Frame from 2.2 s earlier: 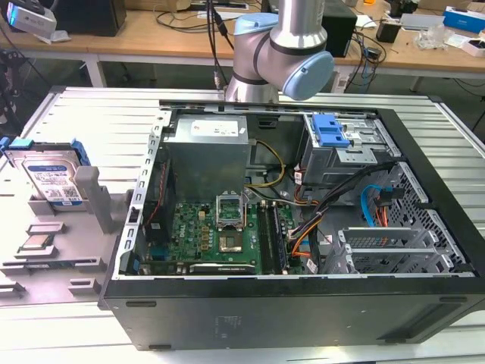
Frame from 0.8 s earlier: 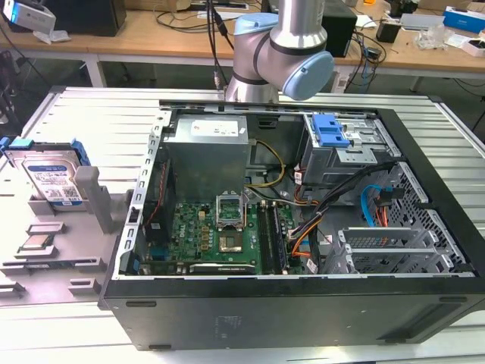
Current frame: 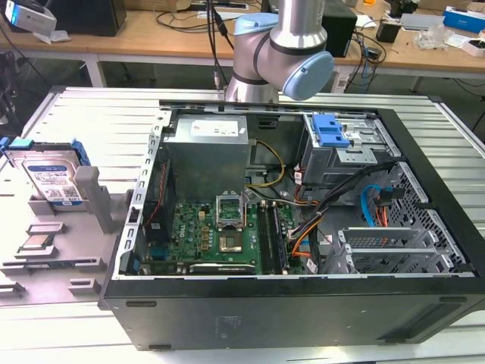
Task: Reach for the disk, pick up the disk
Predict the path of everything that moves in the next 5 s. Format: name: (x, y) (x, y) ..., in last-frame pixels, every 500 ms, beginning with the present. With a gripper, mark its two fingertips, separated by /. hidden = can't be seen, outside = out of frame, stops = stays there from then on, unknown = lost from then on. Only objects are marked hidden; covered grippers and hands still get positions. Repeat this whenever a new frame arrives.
gripper: (18, 143)/(18, 143) (19, 144)/(18, 144) (19, 144)/(18, 144) (20, 143)/(18, 145) (24, 134)/(11, 153) (25, 131)/(9, 154) (27, 128)/(11, 151) (29, 128)/(13, 150) (30, 130)/(14, 152) (31, 132)/(15, 154) (32, 134)/(17, 156)

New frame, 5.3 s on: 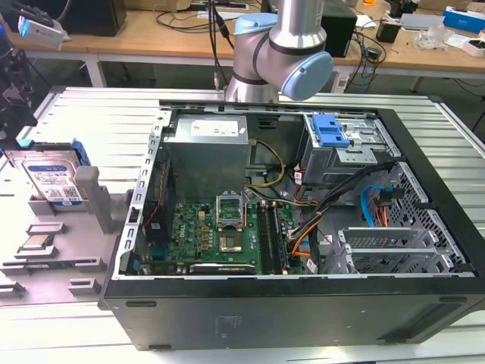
gripper: (33, 135)/(18, 157) (34, 137)/(19, 159) (35, 139)/(20, 161) (37, 142)/(22, 164) (39, 146)/(25, 168) (41, 150)/(27, 172) (42, 152)/(29, 174) (43, 153)/(30, 176) (45, 156)/(32, 178) (45, 157)/(33, 179) (45, 160)/(34, 182)

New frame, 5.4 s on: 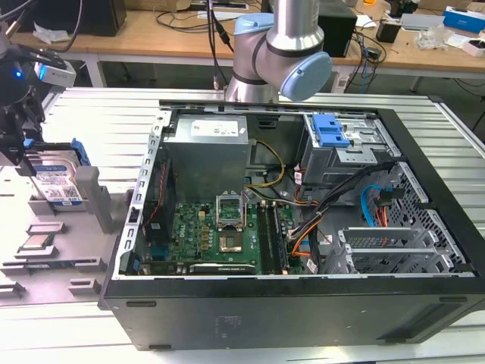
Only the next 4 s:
hard disk in blue caddy: (55, 174) (55, 174) (55, 174) (55, 173) (55, 173) (55, 173) (54, 171) (52, 167) (50, 162)
gripper: (45, 161)/(34, 182) (45, 161)/(35, 182) (44, 166)/(38, 179) (44, 167)/(38, 178) (43, 167)/(38, 178) (44, 167)/(38, 178) (42, 165)/(36, 176) (40, 161)/(34, 172) (37, 155)/(31, 167)

